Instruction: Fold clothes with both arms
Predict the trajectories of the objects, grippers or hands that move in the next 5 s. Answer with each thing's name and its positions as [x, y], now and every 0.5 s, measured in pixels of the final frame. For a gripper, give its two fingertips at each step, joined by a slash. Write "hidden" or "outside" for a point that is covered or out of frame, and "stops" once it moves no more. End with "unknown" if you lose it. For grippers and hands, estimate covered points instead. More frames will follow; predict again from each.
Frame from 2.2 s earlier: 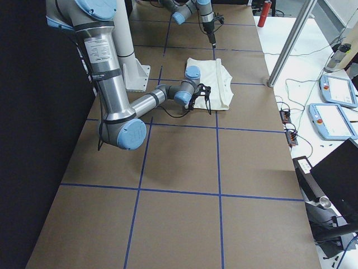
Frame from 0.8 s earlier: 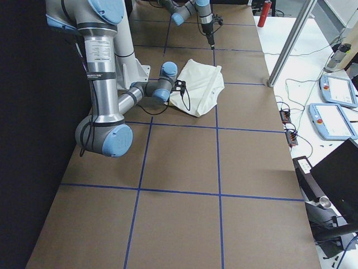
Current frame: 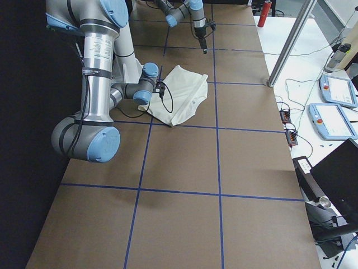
cream white shirt: [177, 96] [177, 96] [177, 96] [177, 96] [177, 95] [181, 93] [193, 86] [200, 84] [203, 83] [207, 82] [207, 82]
robot's left gripper: [201, 49]/[204, 54] [179, 61]/[182, 66] [173, 65]/[176, 70] [175, 65]/[178, 70] [177, 68]/[178, 70] [183, 66]/[183, 66] [208, 61]/[208, 61] [229, 65]/[229, 65] [234, 66]/[235, 67] [234, 57]/[237, 62] [223, 43]/[224, 50]
robot's right gripper: [144, 98]/[144, 103] [163, 84]/[161, 97] [168, 81]/[167, 94] [169, 81]/[167, 94] [169, 81]/[167, 95] [169, 82]/[168, 95] [171, 82]/[169, 96] [175, 84]/[173, 97] [178, 84]/[176, 97] [182, 83]/[179, 96] [182, 78]/[181, 88]

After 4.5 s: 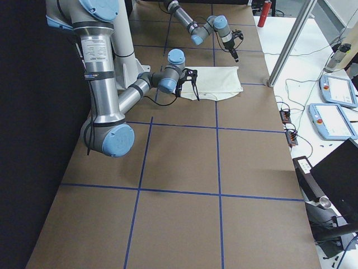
robot's left gripper: [234, 57]/[237, 62] [223, 43]/[225, 50] [215, 37]/[216, 43] [214, 38]/[215, 44] [213, 39]/[214, 45] [211, 42]/[212, 48] stops
robot's right gripper: [181, 83]/[179, 96] [182, 78]/[181, 88] [177, 83]/[177, 91] [176, 88]/[176, 95] [175, 90]/[176, 97] [176, 92]/[177, 99] [177, 91]/[177, 98] [177, 90]/[178, 97] [178, 92]/[178, 99] [179, 96]/[179, 103] [183, 91]/[184, 99]

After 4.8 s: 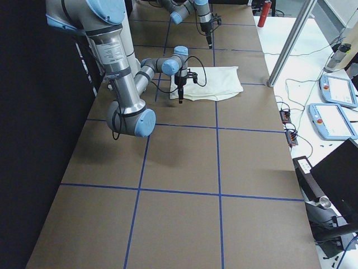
robot's left gripper: [210, 43]/[211, 49] [210, 43]/[211, 49] [209, 43]/[210, 49] [194, 51]/[198, 55] [175, 62]/[182, 67] [170, 64]/[177, 69] [168, 66]/[174, 71] [169, 66]/[174, 71] [170, 67]/[175, 71] [171, 68]/[174, 71] [172, 70]/[172, 70]
robot's right gripper: [180, 95]/[181, 103] [190, 87]/[192, 95] [201, 84]/[202, 91] [197, 76]/[198, 85] stops

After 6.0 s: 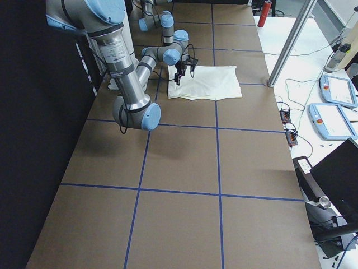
cream white shirt: [205, 82] [205, 82] [205, 82] [205, 82] [205, 82] [205, 82] [205, 82] [205, 82] [203, 82] [198, 80] [195, 79]
robot's left gripper: [171, 66]/[171, 66] [170, 66]/[170, 66] [170, 66]/[170, 66] [170, 66]/[170, 66] [170, 66]/[170, 66] [170, 66]/[170, 66] [170, 66]/[170, 66] [170, 66]/[170, 67] [170, 66]/[170, 66] [167, 63]/[167, 63] [154, 56]/[154, 56]
robot's right gripper: [183, 77]/[178, 85] [178, 80]/[170, 87] [176, 85]/[169, 92] [176, 87]/[169, 94] [175, 88]/[167, 95] [174, 90]/[167, 97] [174, 91]/[168, 97] [173, 91]/[169, 94] [173, 90]/[172, 90] [172, 83]/[172, 83] [161, 76]/[161, 77]

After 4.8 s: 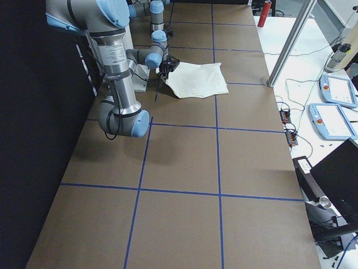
cream white shirt: [195, 79] [195, 79] [195, 78] [197, 79] [201, 81] [202, 81] [202, 81] [202, 81] [202, 80] [201, 80] [199, 79]
robot's left gripper: [159, 58]/[160, 59] [154, 55]/[154, 55] [173, 49]/[173, 50] [198, 54]/[198, 55] [211, 55]/[212, 56] [211, 52]/[215, 56] [205, 58]/[209, 60] [199, 64]/[202, 66] [190, 66]/[192, 68] [181, 66]/[183, 67] [174, 69]/[175, 71]
robot's right gripper: [167, 79]/[167, 80] [160, 75]/[160, 75] [180, 69]/[180, 69] [206, 74]/[206, 74] [216, 80]/[214, 83] [224, 73]/[218, 82] [228, 71]/[223, 82] [230, 72]/[225, 83] stops

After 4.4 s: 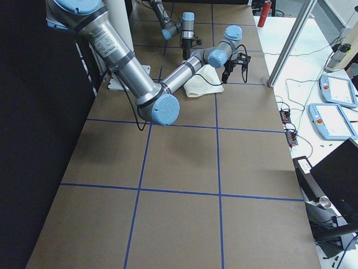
robot's left gripper: [185, 65]/[186, 66] [175, 69]/[176, 71] [172, 63]/[172, 65] [188, 42]/[187, 44] [214, 11]/[211, 17] outside outside outside outside outside outside
robot's right gripper: [230, 72]/[225, 83] [231, 72]/[225, 83] [231, 74]/[225, 85] [233, 90]/[231, 102] [234, 117]/[236, 131] [222, 149]/[226, 166] [211, 162]/[215, 181] [212, 161]/[216, 180] [209, 157]/[211, 176] [207, 158]/[207, 178] [199, 165]/[198, 185]

